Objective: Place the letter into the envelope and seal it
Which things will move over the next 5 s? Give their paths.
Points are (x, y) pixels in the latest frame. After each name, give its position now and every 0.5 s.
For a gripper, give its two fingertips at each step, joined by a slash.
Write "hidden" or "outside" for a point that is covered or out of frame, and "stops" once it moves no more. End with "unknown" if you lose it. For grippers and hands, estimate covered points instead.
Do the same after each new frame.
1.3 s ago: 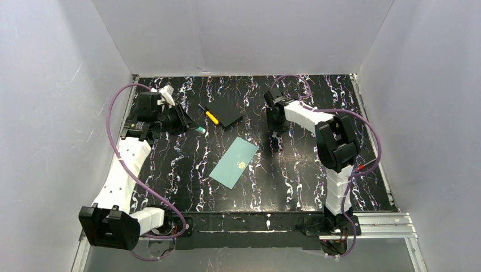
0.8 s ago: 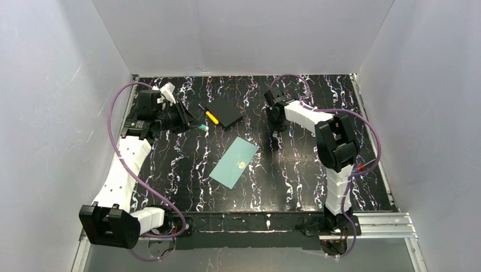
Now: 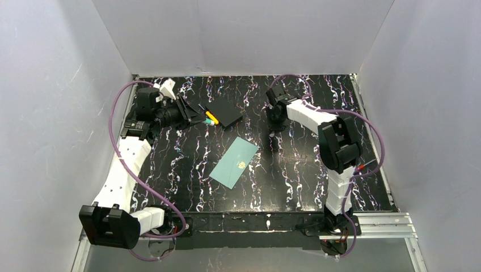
green and white glue stick: (207, 122) (218, 104) (223, 89) (224, 81) (224, 81) (223, 78) (224, 74) (224, 75) (226, 79) (233, 96) (230, 121)
small white glue cap: (272, 135) (256, 113) (246, 92) (240, 82) (237, 83) (235, 81) (234, 76) (233, 77) (233, 81) (241, 98) (237, 122)
robot's left gripper: (203, 119)/(205, 117) (216, 110)/(217, 108) (219, 82)/(219, 80) (220, 80)/(220, 77) (220, 80)/(220, 78) (220, 77)/(220, 75) (222, 74)/(221, 71) (222, 76)/(223, 74) (224, 76)/(225, 74) (228, 87)/(229, 85) (224, 118)/(225, 116)
robot's right gripper: (271, 133)/(274, 132) (254, 108)/(255, 110) (244, 80)/(245, 82) (238, 77)/(239, 79) (234, 79)/(235, 81) (232, 77)/(233, 79) (231, 71)/(231, 73) (229, 74)/(229, 76) (228, 74)/(228, 76) (234, 82)/(235, 86) (255, 96)/(264, 108)

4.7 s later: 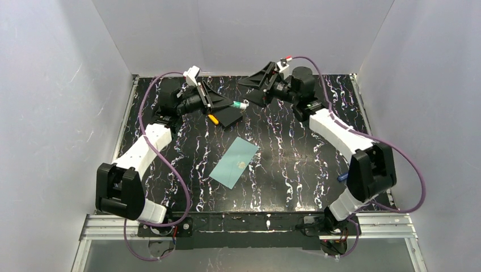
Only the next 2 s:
green and white glue stick: (237, 104) (226, 129) stops
small white glue cap: (244, 106) (233, 130) stops
robot's left gripper: (232, 103)/(233, 101) (223, 134)/(223, 131) (223, 134)/(223, 128) (216, 137)/(221, 123) (171, 130)/(191, 118)
robot's right gripper: (240, 82)/(243, 95) (259, 113)/(270, 124) (265, 110)/(275, 121) (265, 108)/(276, 119) (290, 96)/(310, 103)

